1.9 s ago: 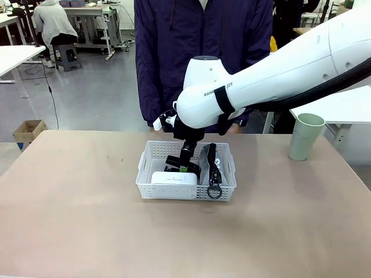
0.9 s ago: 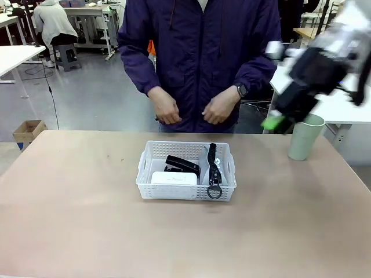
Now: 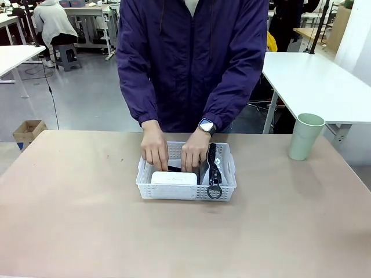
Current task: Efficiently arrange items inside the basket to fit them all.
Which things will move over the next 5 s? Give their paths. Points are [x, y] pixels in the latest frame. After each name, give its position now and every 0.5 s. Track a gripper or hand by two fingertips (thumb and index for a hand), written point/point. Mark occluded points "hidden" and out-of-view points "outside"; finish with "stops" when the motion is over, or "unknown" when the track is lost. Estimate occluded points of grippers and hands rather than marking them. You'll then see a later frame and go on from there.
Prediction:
hand on the left: [168, 162]/[166, 171] [167, 127]/[165, 136] [150, 129]/[146, 133] [142, 139]/[138, 147] [140, 138]/[137, 147] [144, 137]/[140, 145] [149, 136]/[145, 144] [155, 135]/[151, 144] [161, 134]/[157, 143] stops
hand on the right: [183, 163]/[184, 172] [184, 130]/[187, 136] [207, 131]/[211, 135] [212, 137]/[216, 145] [213, 137]/[217, 146] [213, 137]/[217, 145] [216, 137]/[220, 145] [220, 137]/[223, 145] [224, 137]/[227, 145] stops
robot's right gripper: outside outside outside outside [367, 174]/[363, 170] [361, 145]/[352, 161] [361, 139]/[349, 154] [360, 133]/[347, 149] [341, 142]/[330, 158] [322, 132]/[314, 148] [316, 144]/[309, 159]

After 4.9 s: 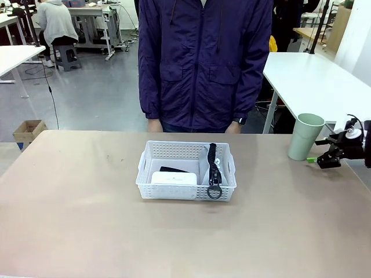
light green cup: [305, 137] [305, 137] [305, 137] [305, 137] [304, 137] [304, 137] [303, 135] [284, 127] [232, 134] [188, 137] [177, 132]
robot's right gripper: [318, 142]/[310, 158] [311, 149]/[305, 164] [310, 142]/[303, 154] [304, 137]/[298, 147] [301, 131]/[298, 140] [298, 133]/[297, 135] [297, 133]/[297, 134] [277, 122]/[281, 129] [223, 126]/[230, 143] [183, 135]/[186, 153] [176, 128]/[173, 145]

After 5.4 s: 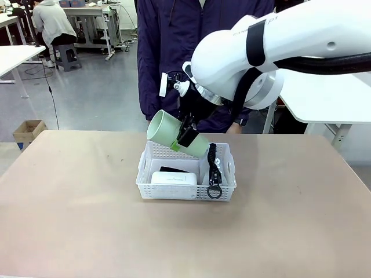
light green cup: [177, 134] [177, 137] [177, 140] [178, 145] [179, 152] [177, 157] [174, 159] stops
hand on the left: [162, 134]/[158, 142] [161, 134]/[157, 142] [159, 134]/[156, 142] [159, 134]/[155, 142] [159, 134]/[155, 142] [159, 134]/[155, 142] [158, 134]/[154, 142] [157, 134]/[153, 143] [157, 135]/[153, 144] stops
robot's right gripper: [175, 131]/[173, 148] [176, 131]/[174, 148] [175, 134]/[171, 149] [180, 141]/[175, 155] [180, 148]/[176, 163] [179, 152]/[175, 167] [177, 150]/[173, 166] [178, 138]/[173, 154] [193, 109]/[183, 123] [193, 109]/[183, 123] [196, 104]/[183, 114]

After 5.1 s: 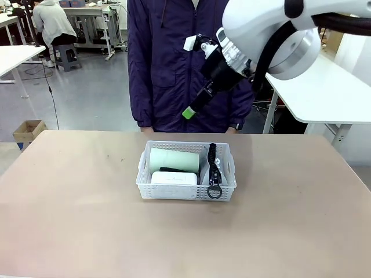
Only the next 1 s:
robot's right gripper: [197, 104]/[185, 115] [270, 120]/[259, 125] [347, 136]/[349, 121]

